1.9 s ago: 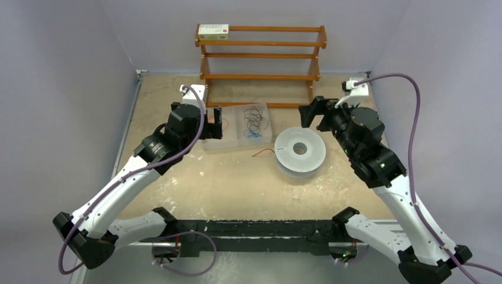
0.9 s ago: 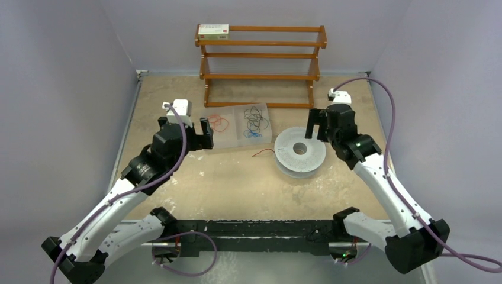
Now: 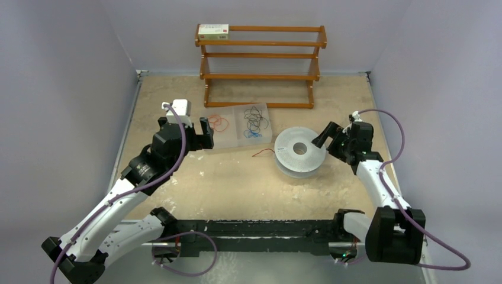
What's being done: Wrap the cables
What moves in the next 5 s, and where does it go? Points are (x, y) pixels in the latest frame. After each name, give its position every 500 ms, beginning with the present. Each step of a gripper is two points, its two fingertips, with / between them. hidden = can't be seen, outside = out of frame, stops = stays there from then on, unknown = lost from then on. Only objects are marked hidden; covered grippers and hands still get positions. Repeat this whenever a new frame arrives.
white cable spool: (300, 151) (299, 151) (297, 151) (296, 146) (296, 141) (287, 138) (258, 140) (230, 148) (215, 156) (210, 157) (209, 156)
robot's left gripper: (185, 129)/(212, 130) (185, 129)/(212, 130) (185, 129)/(212, 130) (185, 129)/(212, 130) (184, 129)/(211, 129) (178, 129)/(205, 128) (166, 129)/(193, 124) (153, 132)/(180, 123) (140, 134)/(167, 122) (144, 134)/(172, 122) (158, 137)/(184, 126)
robot's right gripper: (313, 141)/(330, 150) (310, 145)/(320, 154) (311, 145)/(317, 151) (313, 142)/(313, 142) (317, 137)/(317, 137) (301, 133)/(301, 133) (265, 136)/(265, 136) (227, 137)/(227, 137) (210, 151)/(210, 151) (200, 155)/(206, 150) (207, 140)/(218, 132)

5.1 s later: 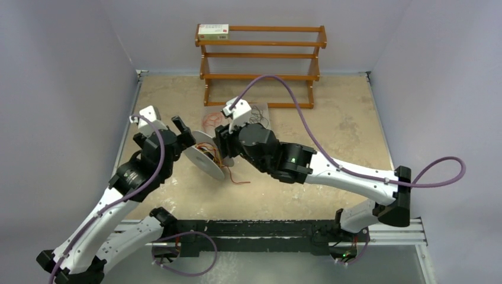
thin black cable: (255, 120) (255, 120) (255, 120) (255, 120) (255, 120) (255, 120) (256, 115) (257, 106) (259, 97) (261, 105) (258, 124)
robot's left gripper: (163, 139)/(188, 129) (178, 146)/(198, 136) (189, 150)/(200, 145) (189, 150)/(195, 148) (192, 151)/(195, 150) (192, 148)/(200, 147) (189, 137)/(206, 134) (185, 131)/(204, 127) (182, 121)/(203, 118) (188, 121)/(211, 120) (214, 120)/(232, 123)
robot's right gripper: (214, 138)/(226, 130) (239, 146)/(253, 139) (259, 125)/(272, 121) (252, 116)/(263, 113) (252, 114)/(262, 111) (252, 112)/(262, 109) (252, 114)/(262, 111) (256, 113)/(256, 113) (260, 91)/(260, 91) (264, 92)/(264, 92) (264, 119)/(264, 119)

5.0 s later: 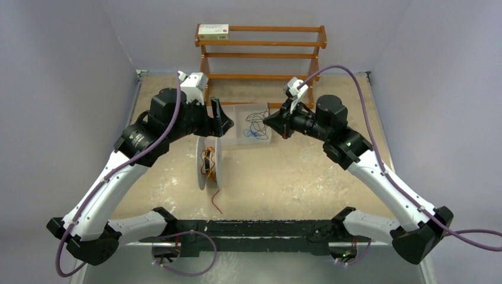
thin black cable: (258, 125) (254, 139) (251, 147) (250, 149) (249, 151) (248, 152) (248, 153) (250, 155) (247, 157) stops
robot's left gripper: (214, 120)/(232, 123) (238, 128)/(248, 135) (246, 138)/(250, 142) (248, 140)/(248, 141) (245, 141)/(249, 146) (246, 145)/(246, 145) (246, 145)/(246, 145) (247, 150)/(247, 151) (246, 150)/(247, 150) (245, 151)/(245, 152) (242, 147)/(242, 147)
robot's right gripper: (264, 119)/(264, 119) (259, 136)/(259, 136) (256, 141)/(256, 141) (254, 143)/(254, 143) (254, 143)/(254, 143) (253, 144)/(254, 142) (264, 141)/(274, 126) (259, 137)/(264, 130) (250, 141)/(254, 135) (249, 141)/(249, 141) (263, 145)/(263, 145)

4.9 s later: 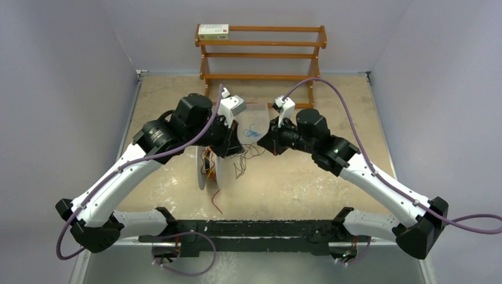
thin black cable: (246, 158) (247, 147) (242, 136) (231, 128) (239, 138) (238, 137) (236, 147) (234, 153) (236, 148) (237, 149) (238, 143)
robot's left gripper: (243, 150)/(244, 150) (227, 130)/(228, 131) (210, 108)/(211, 109) (221, 113)/(221, 114) (230, 124)/(231, 124) (231, 125)/(232, 126) (232, 127)/(233, 127) (233, 128)/(234, 129) (230, 123)/(230, 123) stops
robot's right gripper: (258, 141)/(258, 141) (280, 158)/(280, 158) (283, 157)/(291, 156) (283, 129)/(296, 122) (256, 133)/(265, 118) (239, 145)/(241, 128) (249, 163)/(246, 154) (268, 172)/(262, 159) (264, 157)/(267, 135) (252, 157)/(259, 142) (243, 156)/(246, 146)

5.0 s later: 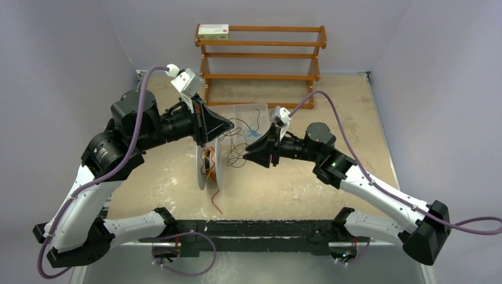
thin black cable: (238, 142) (241, 140) (247, 137) (249, 134) (254, 129) (243, 127) (210, 135) (195, 140) (195, 136) (192, 139) (193, 157)
robot's left gripper: (233, 123)/(234, 124) (230, 121)/(231, 122) (207, 110)/(208, 110) (183, 105)/(184, 105) (166, 108)/(167, 108) (138, 109)/(139, 108) (80, 119)/(81, 118) (65, 117)/(66, 116) (83, 102)/(84, 101) (86, 96)/(87, 95) (148, 87)/(149, 87)
robot's right gripper: (243, 155)/(245, 149) (253, 149)/(253, 149) (281, 151)/(281, 151) (298, 146)/(298, 146) (316, 138)/(316, 138) (328, 136)/(328, 136) (322, 141)/(322, 141) (316, 154)/(316, 154) (304, 151)/(319, 157) (281, 158)/(296, 152) (270, 161)/(280, 141)

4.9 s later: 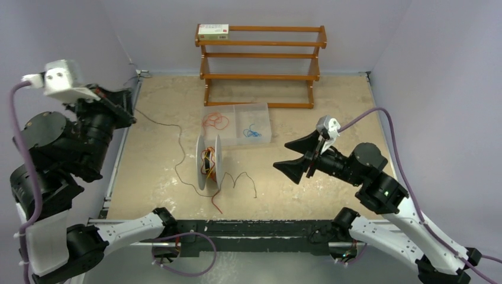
thin black cable: (190, 157) (219, 160) (224, 162) (226, 164) (227, 165) (228, 165) (228, 163) stops
robot's left gripper: (131, 87)/(133, 87) (212, 107)/(213, 108) (233, 118)/(233, 118) (229, 127)/(229, 128) (232, 132)/(232, 133) (233, 130)/(233, 131) (233, 126)/(233, 128) (235, 124)/(235, 126) (236, 126)/(237, 128) (236, 129)/(236, 130) (227, 123)/(234, 137)
robot's right gripper: (273, 162)/(283, 144) (261, 155)/(266, 127) (256, 142)/(257, 121) (261, 138)/(252, 125) (255, 132)/(249, 126) (258, 133)/(254, 129) (261, 136)/(254, 130) (257, 135)/(251, 130) (256, 135)/(253, 132) (258, 131)/(256, 129) (255, 127)/(255, 126)

